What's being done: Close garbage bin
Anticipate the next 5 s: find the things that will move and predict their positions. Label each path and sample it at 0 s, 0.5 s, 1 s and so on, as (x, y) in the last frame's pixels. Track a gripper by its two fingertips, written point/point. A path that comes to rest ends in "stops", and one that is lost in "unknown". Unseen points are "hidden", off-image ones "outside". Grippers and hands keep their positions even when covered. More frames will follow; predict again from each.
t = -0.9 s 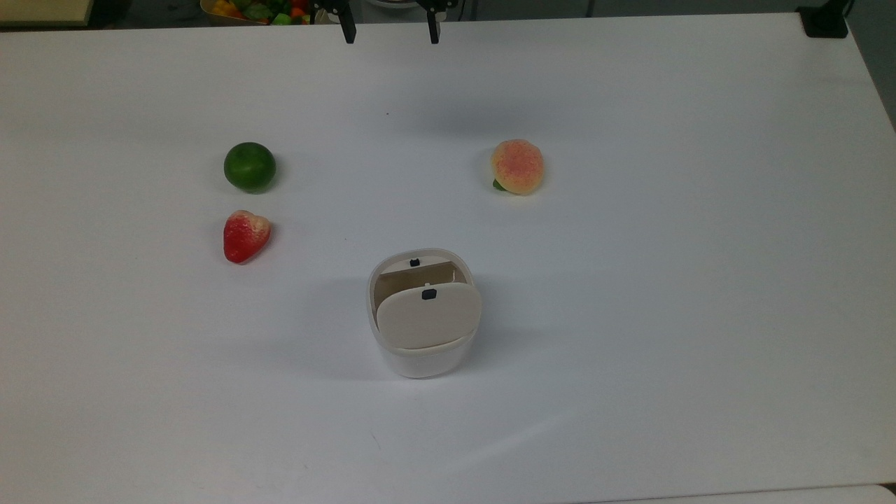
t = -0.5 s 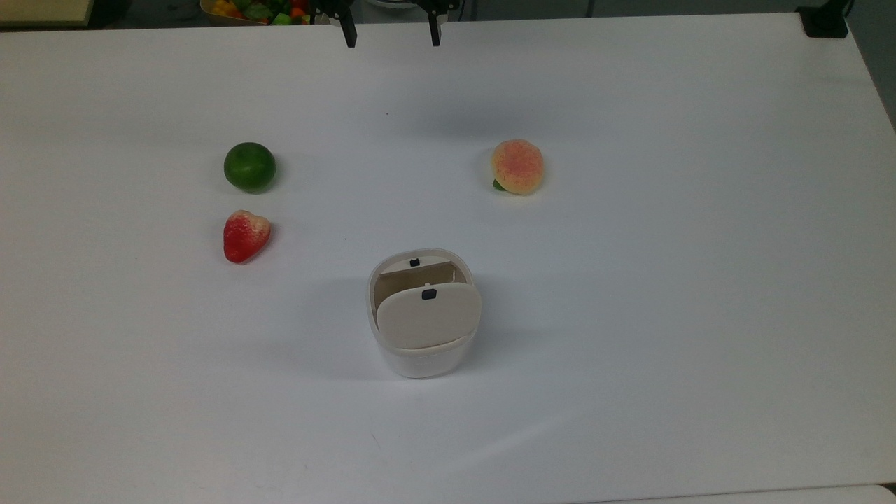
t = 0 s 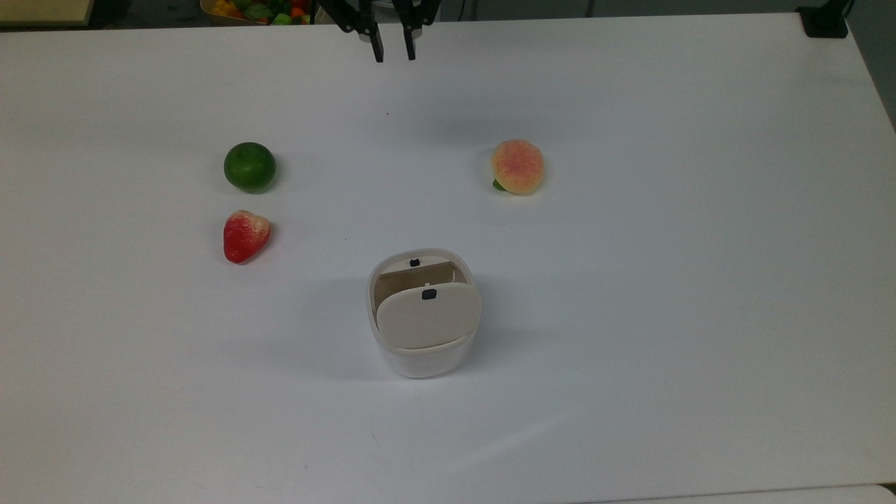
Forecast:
white garbage bin lid: (428, 316) (428, 316) (428, 316) (428, 316) (428, 316) (428, 316) (428, 316) (427, 309) (425, 301) stops
gripper: (383, 58)/(412, 56) (404, 80)/(405, 80) (401, 136)/(402, 135) (395, 190)/(396, 190) (413, 255)/(413, 255) (425, 299)/(426, 299) (430, 318)/(430, 318) (429, 313)/(430, 313) (426, 282)/(427, 282) (409, 274)/(410, 274) (408, 273)/(408, 274)

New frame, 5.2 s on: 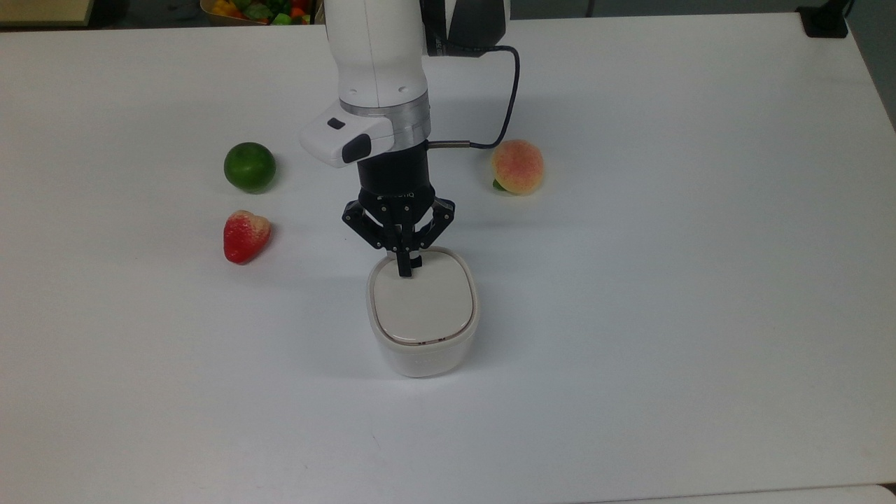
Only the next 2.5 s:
gripper: (408, 273)/(409, 273) (408, 273)/(409, 273) (399, 197)/(408, 197) (365, 76)/(437, 77) (342, 7)/(421, 8) (327, 14)/(406, 10)

